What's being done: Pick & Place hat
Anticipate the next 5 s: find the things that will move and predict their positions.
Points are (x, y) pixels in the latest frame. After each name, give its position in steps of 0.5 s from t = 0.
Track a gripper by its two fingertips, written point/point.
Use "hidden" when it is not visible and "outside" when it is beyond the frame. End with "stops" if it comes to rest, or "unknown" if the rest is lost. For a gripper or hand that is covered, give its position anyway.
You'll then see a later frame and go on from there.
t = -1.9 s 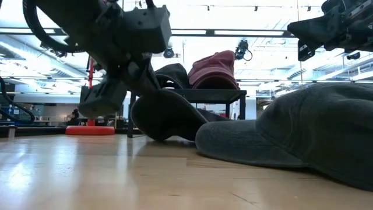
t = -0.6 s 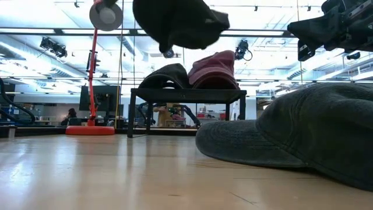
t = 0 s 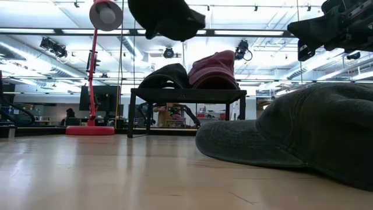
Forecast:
dark gray baseball cap: (166, 14) (159, 28) (159, 34) (161, 43) (162, 50) (162, 50) (164, 56) (166, 61) (166, 66) (166, 69) (166, 69)
robot's left gripper: outside (147, 5)/(148, 6) (150, 13)/(150, 14) (153, 22)/(153, 23) (156, 28)/(156, 29) (155, 27)/(155, 29) (158, 34)/(159, 35) (163, 38)/(164, 41) (167, 40)/(170, 47) (170, 38)/(175, 51) (169, 16)/(175, 29)

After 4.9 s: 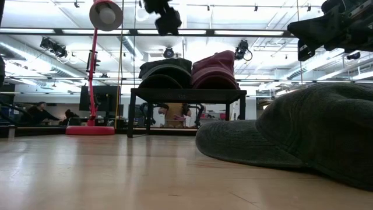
robot's left gripper: (172, 21)/(178, 34) (158, 13)/(166, 23) (180, 22)/(182, 23) (190, 32)/(190, 32) (187, 47)/(187, 47) (179, 65)/(179, 65) (172, 70)/(172, 70) (178, 52)/(178, 52) (194, 13)/(194, 13) (202, 18)/(202, 16) (195, 44)/(201, 25)

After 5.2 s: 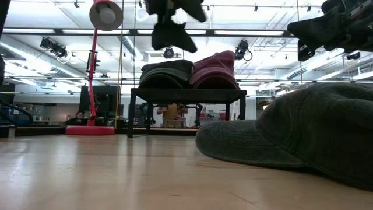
dark gray baseball cap: (304, 135) (304, 135) (304, 135) (304, 135) (305, 135) (309, 134) (314, 134) (317, 134) stops
robot's left gripper: (195, 50)/(203, 19) (192, 82)/(206, 51) (189, 115)/(207, 89) (204, 133)/(224, 105) (212, 127)/(225, 106) (215, 124)/(221, 114) (217, 118)/(217, 118) (219, 114)/(220, 111) (223, 108)/(238, 77) (216, 134)/(237, 101) (225, 134)/(245, 99)

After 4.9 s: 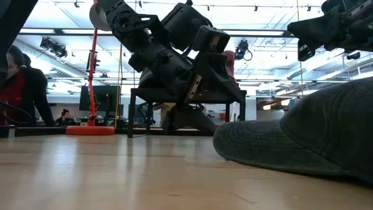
dark gray baseball cap: (317, 134) (322, 135) (328, 134) (333, 134) (327, 126) (304, 70) (281, 27) (246, 24) (216, 24) (194, 22) (176, 21)
robot's left gripper: (223, 132)/(243, 98) (233, 136)/(255, 99) (253, 125)/(269, 97) (261, 109)/(263, 107) (262, 89)/(262, 88) (245, 25)/(246, 23) outside outside outside outside outside

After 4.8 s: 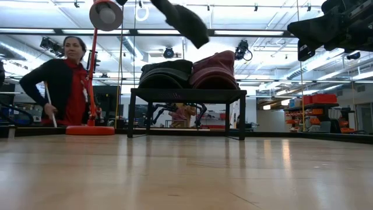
dark gray baseball cap: (183, 20) (168, 21) (165, 24) (165, 27) (165, 31) (169, 38) (169, 39) (172, 41) (172, 44) (167, 47) (167, 56)
robot's left gripper: outside outside (155, 8)/(156, 7) (156, 10)/(156, 9) (156, 12)/(156, 12) (161, 19)/(162, 18) (160, 21)/(161, 19) (160, 21)/(161, 20) (164, 23)/(166, 19) (164, 24)/(168, 17) (163, 23)/(169, 16)

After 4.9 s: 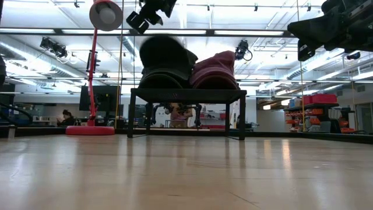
robot's left gripper: (163, 23)/(169, 16) (165, 23)/(172, 16) (173, 21)/(181, 15) (202, 22)/(203, 21) (213, 27)/(213, 27) (215, 24)/(215, 24) (183, 30)/(183, 30) (140, 38)/(140, 38) (117, 44)/(117, 44) (106, 49)/(106, 49) (96, 39)/(96, 39)

